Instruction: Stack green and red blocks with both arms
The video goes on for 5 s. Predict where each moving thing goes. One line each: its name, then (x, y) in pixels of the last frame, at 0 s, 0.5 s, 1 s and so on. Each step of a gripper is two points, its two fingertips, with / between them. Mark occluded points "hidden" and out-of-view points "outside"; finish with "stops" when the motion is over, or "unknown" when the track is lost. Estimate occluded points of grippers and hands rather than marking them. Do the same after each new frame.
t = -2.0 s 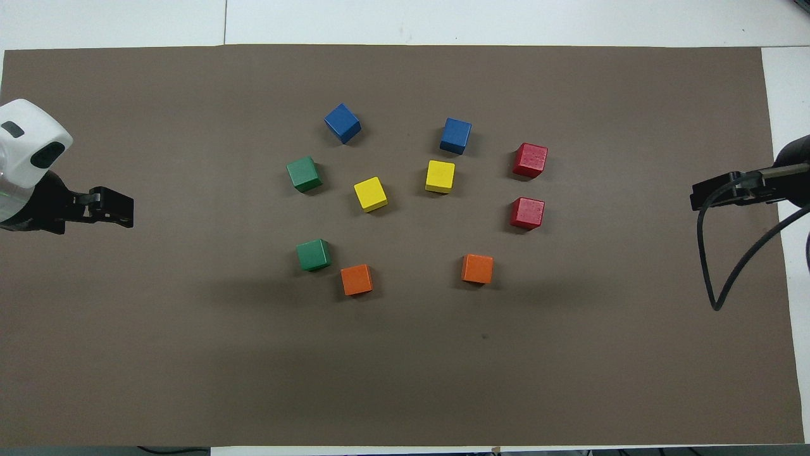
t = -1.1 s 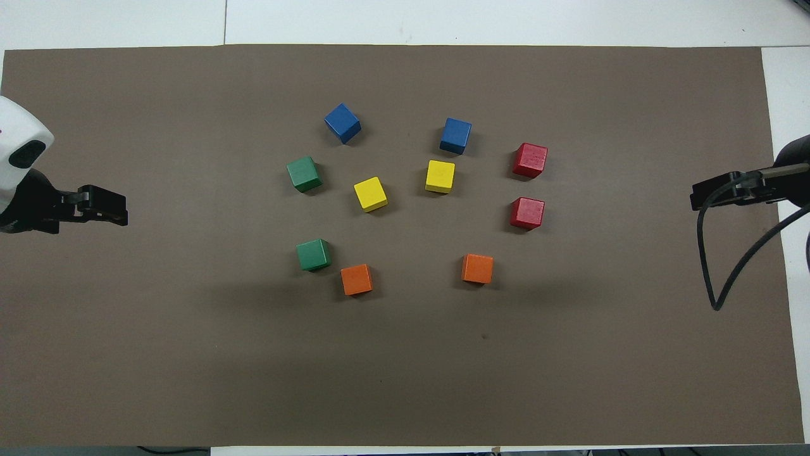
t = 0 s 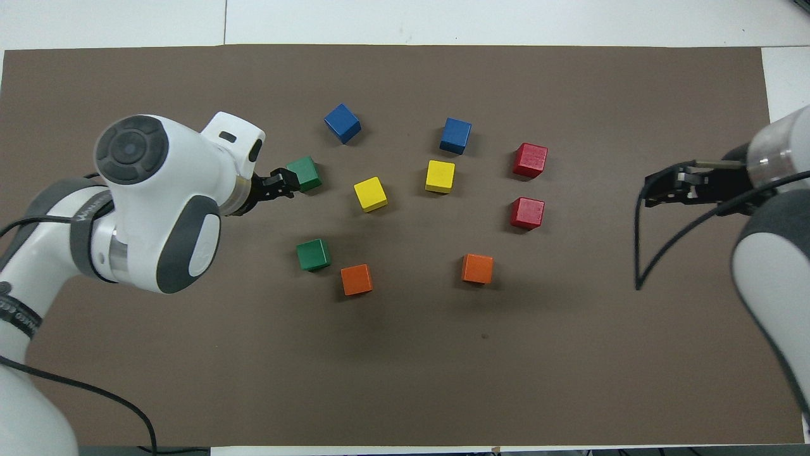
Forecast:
green block: (313, 255) (313, 255) (313, 255) (315, 256) (211, 232) (161, 219) stops
green block: (304, 174) (304, 174) (304, 174) (304, 174) (304, 174) (304, 174) (304, 174) (304, 174) (304, 174) (301, 176) (269, 187)
red block: (528, 213) (528, 213) (528, 213) (528, 213) (528, 213) (528, 213) (536, 210) (616, 199) (665, 201) (658, 205) (658, 205)
robot's left gripper: (287, 190)/(241, 207) (315, 214)/(271, 228) (325, 230)/(282, 243) (327, 238)/(303, 248) (221, 204)/(195, 210) (177, 205)/(152, 207) (179, 194)/(136, 196) (276, 135)/(234, 156) (304, 142)/(266, 164) (321, 158)/(283, 177) (283, 172)/(258, 182)
robot's right gripper: (716, 207)/(649, 199) (588, 214)/(537, 197) (566, 210)/(521, 194) (558, 207)/(515, 192) (554, 208)/(511, 196) (549, 212)/(513, 205) (537, 215)/(512, 211) (642, 184)/(613, 185) (676, 199)/(649, 201) (667, 202)/(642, 204) (685, 202)/(640, 204)

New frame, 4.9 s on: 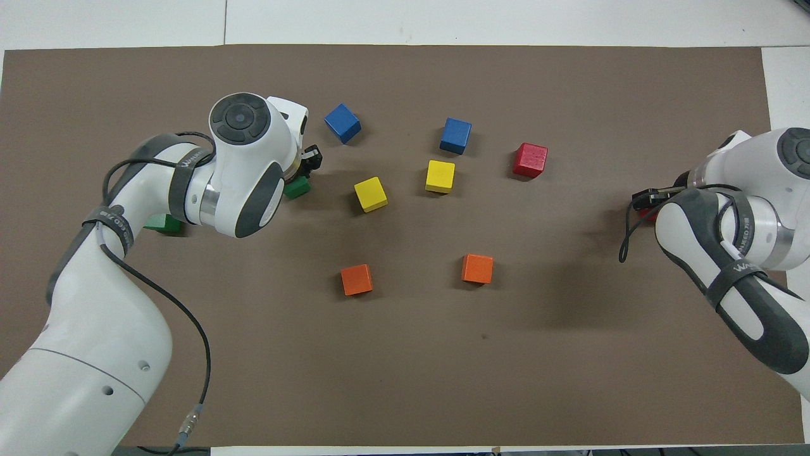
green block: (295, 182) (181, 202) (121, 212) (132, 210) (139, 212) stops
red block: (530, 160) (530, 160) (530, 160) hidden hidden hidden hidden (653, 177) (672, 196) stops
robot's left gripper: (303, 171)/(280, 183) (148, 196)/(118, 198) (141, 208)/(113, 207) (152, 208)/(125, 207) (156, 209)/(129, 207) (165, 210)/(125, 207) (122, 200)/(68, 198) (95, 204)/(34, 214) (102, 207)/(40, 216) (100, 210)/(35, 218) (92, 204)/(25, 212)
robot's right gripper: (680, 201)/(639, 204) (689, 169)/(639, 173) (588, 158)/(539, 149) (557, 141)/(512, 132) (548, 153)/(506, 145) (542, 159)/(517, 158) (569, 156)/(542, 156) (691, 179)/(662, 181) (680, 187)/(653, 188) (675, 190)/(648, 192) (683, 196)/(650, 197)

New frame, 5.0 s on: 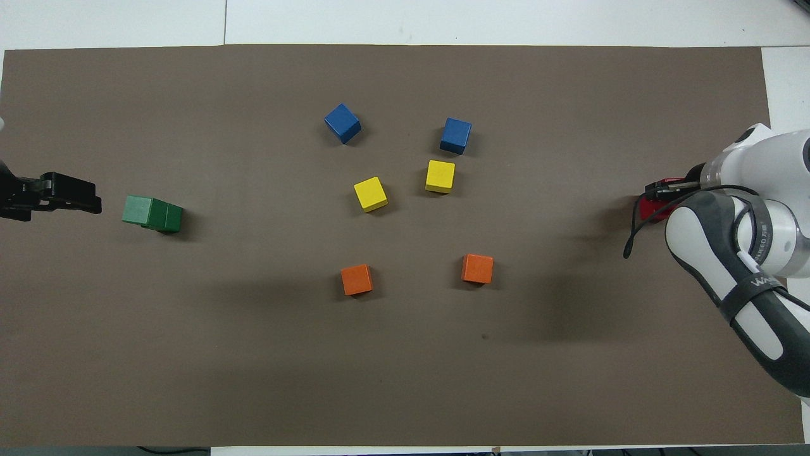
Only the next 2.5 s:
robot's right gripper: (681, 193)/(651, 195) (695, 200)/(648, 202) (741, 184)/(685, 187) (758, 202)/(694, 211) (771, 217)/(704, 226) (773, 214)/(706, 223)

